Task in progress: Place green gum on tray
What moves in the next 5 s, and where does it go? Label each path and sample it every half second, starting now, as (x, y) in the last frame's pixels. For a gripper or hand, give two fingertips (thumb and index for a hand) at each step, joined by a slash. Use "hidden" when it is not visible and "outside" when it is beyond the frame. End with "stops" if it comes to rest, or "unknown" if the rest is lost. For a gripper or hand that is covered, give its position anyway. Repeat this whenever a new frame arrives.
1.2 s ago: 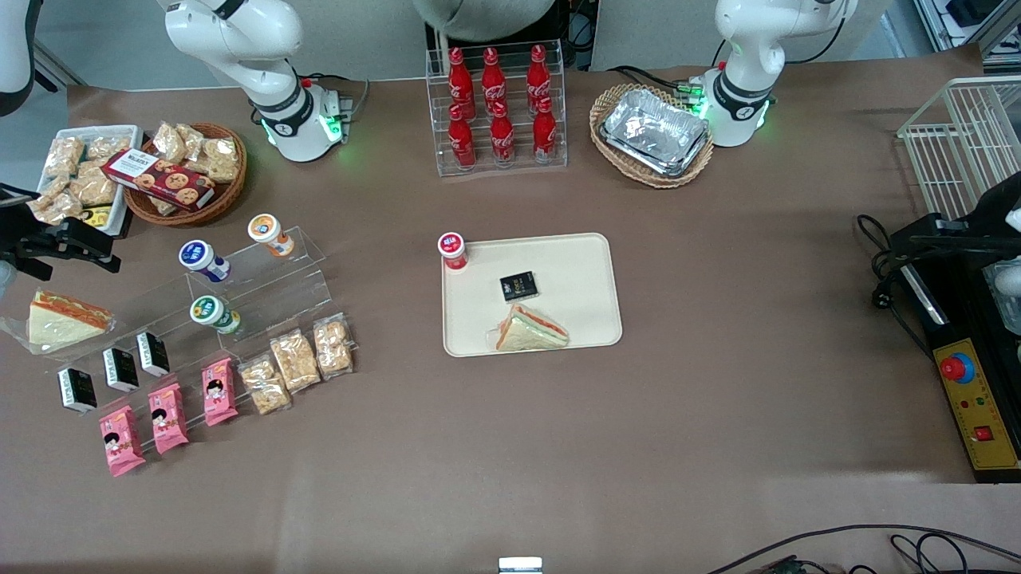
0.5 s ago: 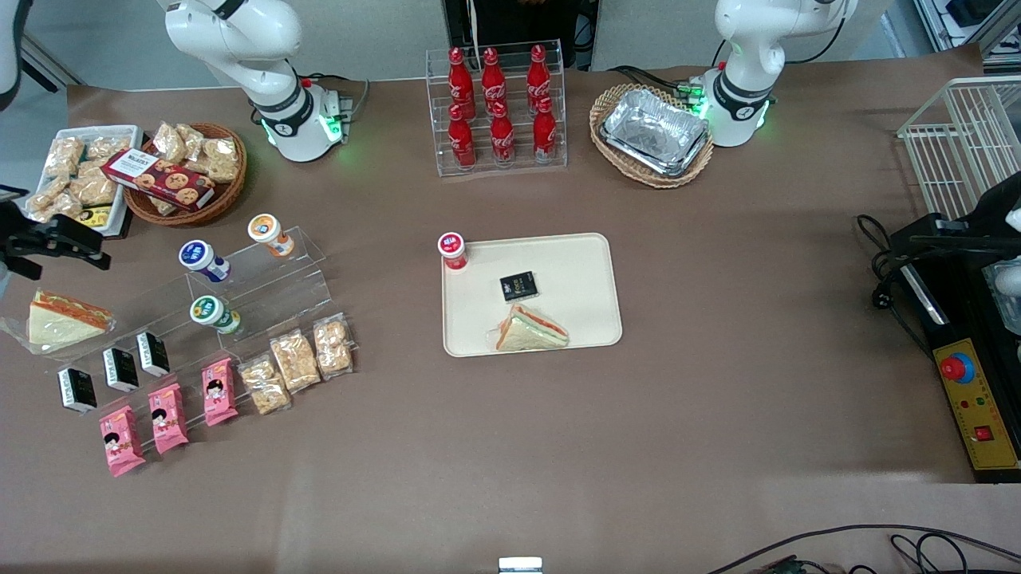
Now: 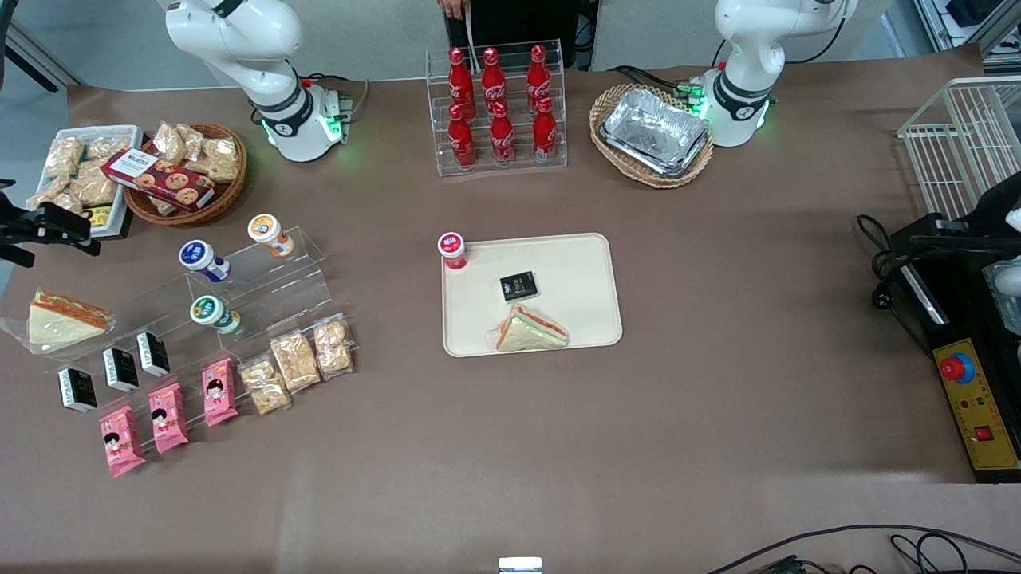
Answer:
green gum bottle: (214, 314) (214, 314) (214, 314) (214, 314) (214, 314) (214, 314) (214, 314) (199, 308) (186, 289) (245, 243) (349, 209)
gripper: (37, 261)/(97, 250) (80, 278)/(135, 265) (134, 309)/(183, 298) (167, 317)/(212, 308) (177, 315)/(221, 307) (187, 314)/(231, 306) (196, 317)/(228, 310) (195, 318)/(222, 312) (139, 288)/(171, 279) (172, 232)/(210, 224) (324, 189)/(360, 186)

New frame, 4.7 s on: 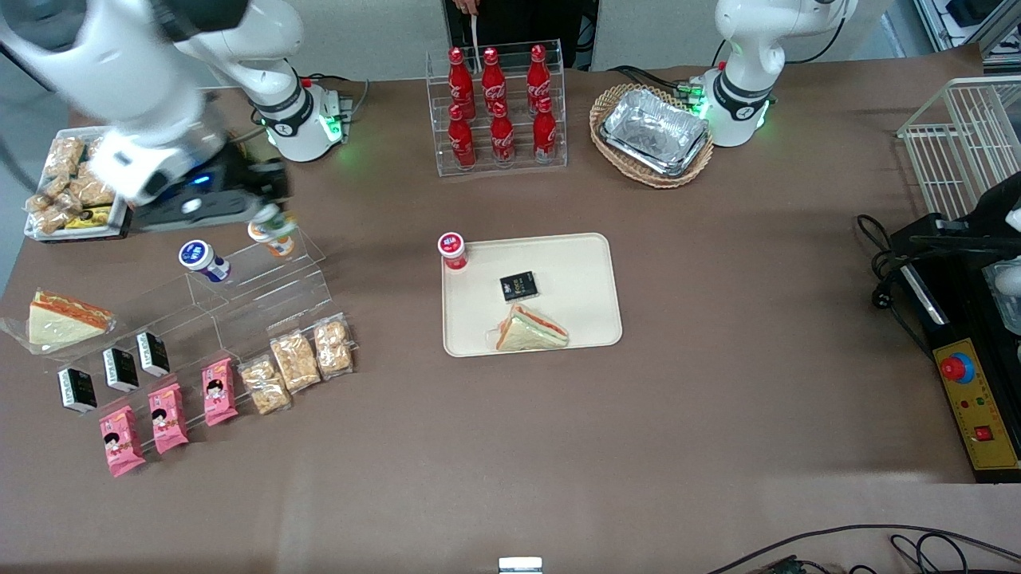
green gum bottle: (273, 222) (413, 199) hidden hidden (482, 274) stops
human hand: (477, 8)/(471, 14) (483, 11)/(477, 19) (483, 14)/(477, 21) (476, 16)/(470, 24) (470, 18)/(463, 28) outside outside outside outside outside (439, 2)/(432, 8)
gripper: (246, 210)/(283, 205) (392, 191)/(426, 190) (459, 240)/(488, 240) (467, 268)/(493, 270) (472, 271)/(498, 273) (472, 272)/(497, 274) (463, 270)/(502, 274) (461, 270)/(501, 274) (445, 245)/(490, 251) (315, 265)/(369, 266) (137, 261)/(196, 259)

